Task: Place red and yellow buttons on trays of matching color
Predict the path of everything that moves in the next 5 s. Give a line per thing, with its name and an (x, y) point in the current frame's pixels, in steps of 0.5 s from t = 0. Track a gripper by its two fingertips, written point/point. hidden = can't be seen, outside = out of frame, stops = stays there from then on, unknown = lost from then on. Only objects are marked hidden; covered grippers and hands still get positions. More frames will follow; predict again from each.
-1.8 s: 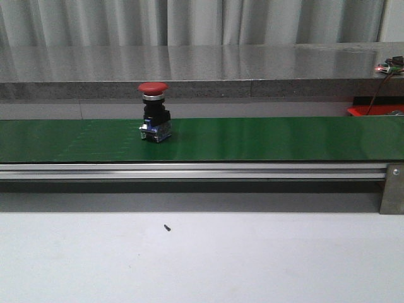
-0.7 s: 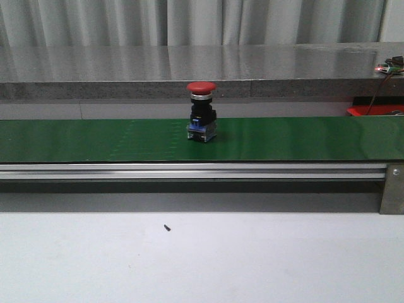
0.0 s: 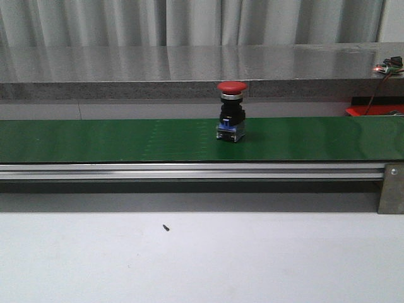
red push button: (232, 111) (255, 111) (278, 111) (301, 111) (323, 102) (337, 65) hidden hidden hidden hidden hidden
robot's right gripper: outside outside (329, 65)/(347, 59) (313, 90)/(329, 84) (309, 101)/(321, 97) (310, 73)/(322, 70) (370, 22)/(386, 22) outside outside outside outside

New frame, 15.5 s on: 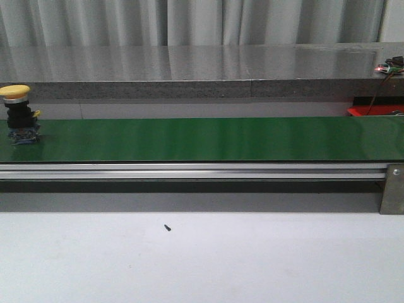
yellow push button: (21, 115) (44, 115) (69, 114) (92, 114) (115, 114) (138, 114) (161, 114) (184, 114) (208, 113) (229, 113) (250, 113)
yellow push button: hidden hidden hidden hidden hidden hidden hidden (1, 126) (5, 118) (20, 113) (41, 112)
robot's right gripper: outside outside outside outside outside outside outside (390, 26)/(390, 26) (287, 28)/(305, 32) (249, 66)/(283, 73) (233, 103)/(261, 104)

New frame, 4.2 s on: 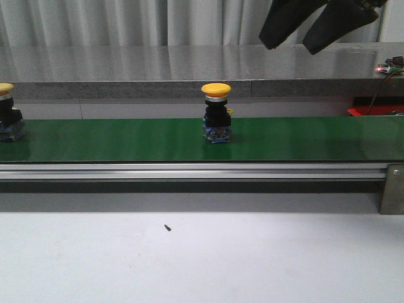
yellow push button: (217, 113) (238, 113) (258, 114) (324, 62) (364, 31) hidden hidden hidden hidden hidden hidden
yellow push button: (8, 113) (28, 113) (49, 112) (71, 112) (94, 112) (116, 112) (134, 112) (157, 112) (178, 111) (200, 111) (223, 111)
robot's right gripper: (265, 38)/(300, 46) (234, 84)/(267, 88) (241, 103)/(258, 104) (266, 58)/(284, 59) (401, 18)/outside outside outside stops

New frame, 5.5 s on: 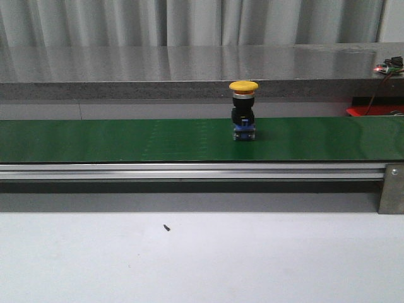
yellow push button: (244, 110) (265, 110) (288, 110) (313, 110) (336, 103) hidden hidden hidden hidden hidden hidden
robot's right gripper: outside outside (310, 49)/(349, 48) (280, 94)/(316, 94) (305, 97)/(328, 97) (403, 74)/outside outside outside outside outside outside

